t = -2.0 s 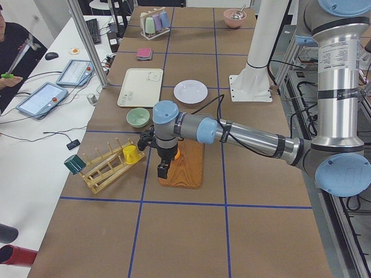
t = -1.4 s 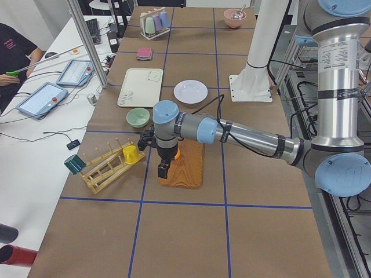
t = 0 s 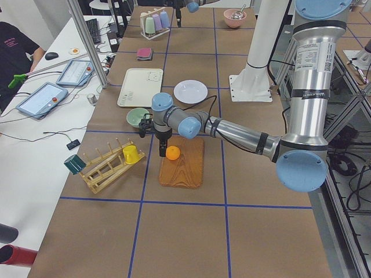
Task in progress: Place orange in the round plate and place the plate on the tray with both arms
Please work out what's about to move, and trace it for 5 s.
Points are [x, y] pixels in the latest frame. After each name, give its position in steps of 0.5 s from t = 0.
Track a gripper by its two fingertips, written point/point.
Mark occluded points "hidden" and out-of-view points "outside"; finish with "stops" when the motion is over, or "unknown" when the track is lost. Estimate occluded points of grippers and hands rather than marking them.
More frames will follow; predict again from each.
orange: [173, 153] [173, 153] [173, 153] [173, 153] [173, 152] [173, 150] [173, 145] [177, 118] [181, 90] [185, 90] [189, 90]
robot's left gripper: [163, 157]/[165, 142] [164, 156]/[165, 141] [166, 156]/[166, 142] [167, 158]/[168, 144] [169, 160]/[169, 147] [172, 158]/[171, 146] [172, 151]/[172, 140] [170, 122]/[169, 112] [180, 97]/[179, 88] [189, 92]/[188, 83] [191, 93]/[190, 84]
robot's right gripper: [179, 23]/[179, 25] [181, 38]/[183, 40] [184, 44]/[186, 47] [186, 47]/[187, 50] [188, 49]/[189, 51] [188, 50]/[189, 52] [190, 54]/[191, 57] [194, 63]/[195, 66] [191, 67]/[192, 70] [189, 71]/[191, 74] [189, 76]/[191, 78]

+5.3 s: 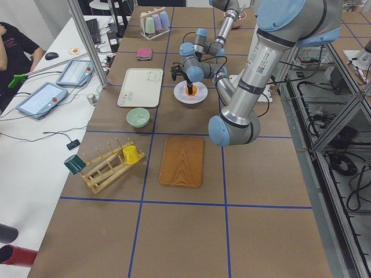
orange: [191, 90] [191, 92] [190, 93] [188, 94] [187, 96] [169, 89] [152, 82] [144, 82] stops
round white plate: [191, 92] [191, 92] [190, 92] [189, 92] [188, 93] [172, 86] [156, 79] [149, 80] stops
robot's left gripper: [191, 94]/[190, 84] [190, 94]/[189, 83] [190, 94]/[189, 83] [184, 92]/[183, 81] [175, 91]/[175, 78] [168, 96]/[170, 84] [164, 101]/[167, 88] [164, 101]/[167, 88] [164, 101]/[167, 88] [164, 101]/[167, 89] [160, 111]/[165, 99]
robot's right gripper: [190, 76]/[191, 79] [189, 78]/[191, 80] [189, 80]/[191, 82] [190, 80]/[190, 81] [189, 78]/[189, 78] [180, 68]/[180, 69] [163, 66]/[163, 66] [155, 71]/[156, 71] [154, 71]/[157, 73] [156, 68]/[163, 67] [164, 55]/[167, 49]

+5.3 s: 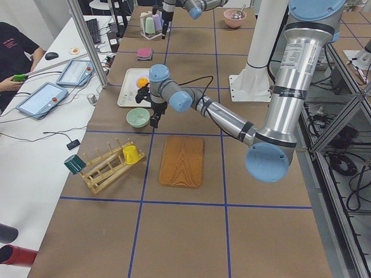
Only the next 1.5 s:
robot's left gripper: [156, 128]/[163, 116] [149, 161]/[158, 147] [147, 184]/[155, 168] [149, 194]/[156, 176]
robot's right gripper: [163, 37]/[165, 32] [164, 16]/[164, 10] [174, 4]/outside [185, 6]/[184, 1]

